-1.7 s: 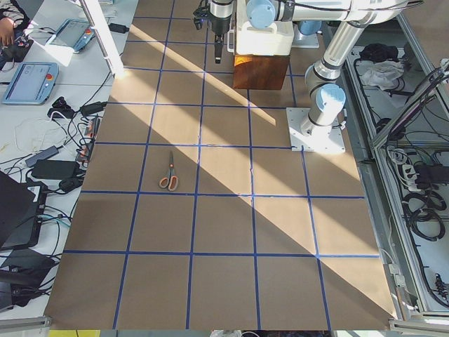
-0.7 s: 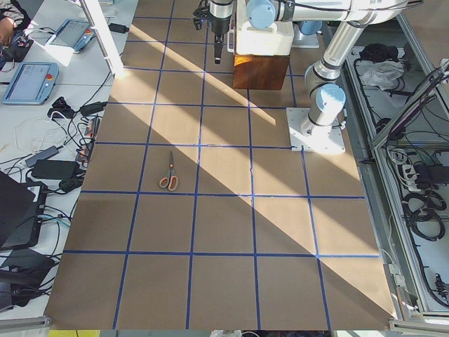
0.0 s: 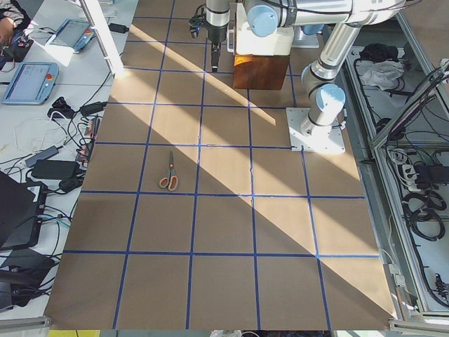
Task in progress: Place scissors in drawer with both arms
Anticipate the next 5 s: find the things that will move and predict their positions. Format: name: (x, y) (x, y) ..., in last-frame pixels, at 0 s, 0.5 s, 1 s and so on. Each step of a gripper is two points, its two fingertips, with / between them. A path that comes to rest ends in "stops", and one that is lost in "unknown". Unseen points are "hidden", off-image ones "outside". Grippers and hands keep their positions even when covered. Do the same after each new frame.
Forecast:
robot's left gripper: (215, 72)/(216, 57) (209, 95)/(215, 80) (205, 120)/(216, 104) (203, 138)/(217, 123) (196, 150)/(214, 138) (189, 159)/(209, 149) (181, 166)/(201, 160) (176, 171)/(197, 167) (171, 169)/(191, 168) (165, 164)/(185, 165) (163, 167)/(182, 169)
robot's right gripper: (219, 12)/(210, 6) (223, 14)/(211, 10) (224, 16)/(209, 14) (223, 26)/(207, 27) (222, 34)/(206, 36) (226, 37)/(210, 40) (230, 37)/(214, 41) (231, 38)/(216, 42) (231, 39)/(216, 44) stops

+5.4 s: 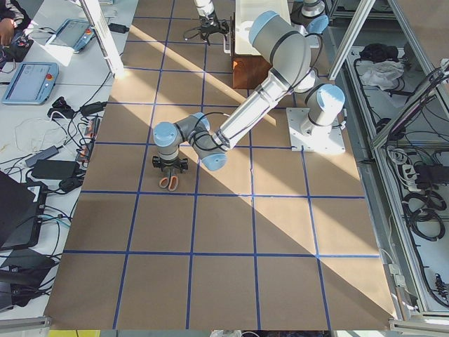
orange-handled scissors: (170, 175) (170, 175) (170, 175) (169, 173) (167, 163) (164, 154) (165, 145) (167, 137) (169, 131) stops
wooden drawer with white handle: (247, 46) (244, 46) (241, 46) (237, 46) (232, 46) (227, 46) (224, 46) (221, 46) (219, 46) stops
robot's left gripper: (164, 170)/(182, 171) (166, 171)/(182, 172) (167, 172)/(180, 173) (169, 171)/(177, 172) (167, 168)/(174, 168) (164, 155)/(171, 155) (165, 136)/(171, 137) (169, 128)/(175, 129) stops
robot's right gripper: (227, 42)/(211, 46) (222, 40)/(207, 44) (220, 41)/(205, 45) (216, 41)/(200, 44) (211, 42)/(195, 45) (207, 42)/(191, 45) (203, 44)/(187, 46) (200, 43)/(184, 45) (198, 43)/(182, 45) (197, 44)/(181, 45) (198, 40)/(181, 41)

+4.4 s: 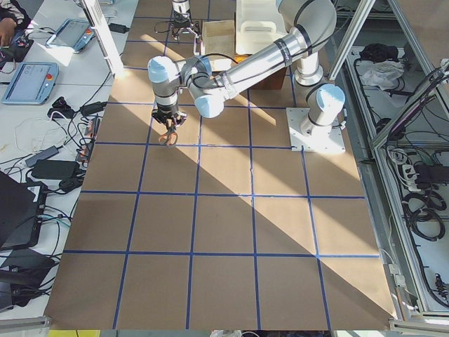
orange-handled scissors: (169, 131) (170, 129) (170, 127) (175, 106) (180, 79) (193, 64) (207, 50) (217, 43) (220, 47) stops
robot's left gripper: (170, 128)/(176, 129) (170, 128)/(176, 129) (170, 127)/(177, 127) (171, 107)/(178, 108) (179, 78)/(185, 78) (194, 49)/(200, 50) (207, 42)/(213, 43) (216, 42)/(221, 42) (219, 46)/(224, 46) (217, 46)/(222, 47) (215, 45)/(223, 45)
robot's right gripper: (197, 44)/(181, 45) (197, 42)/(181, 43) (204, 23)/(187, 24) outside outside outside outside outside outside outside outside

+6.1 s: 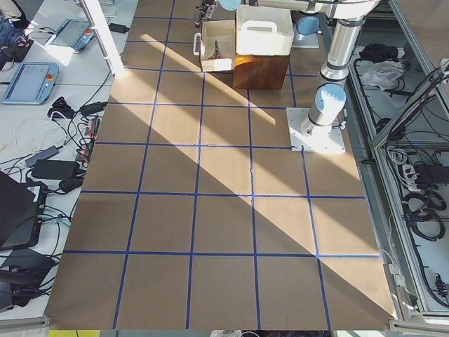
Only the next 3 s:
robot's left gripper: (198, 28)/(208, 18) (195, 47)/(200, 33) (201, 56)/(202, 41) (205, 61)/(205, 47) (208, 63)/(208, 49) stops

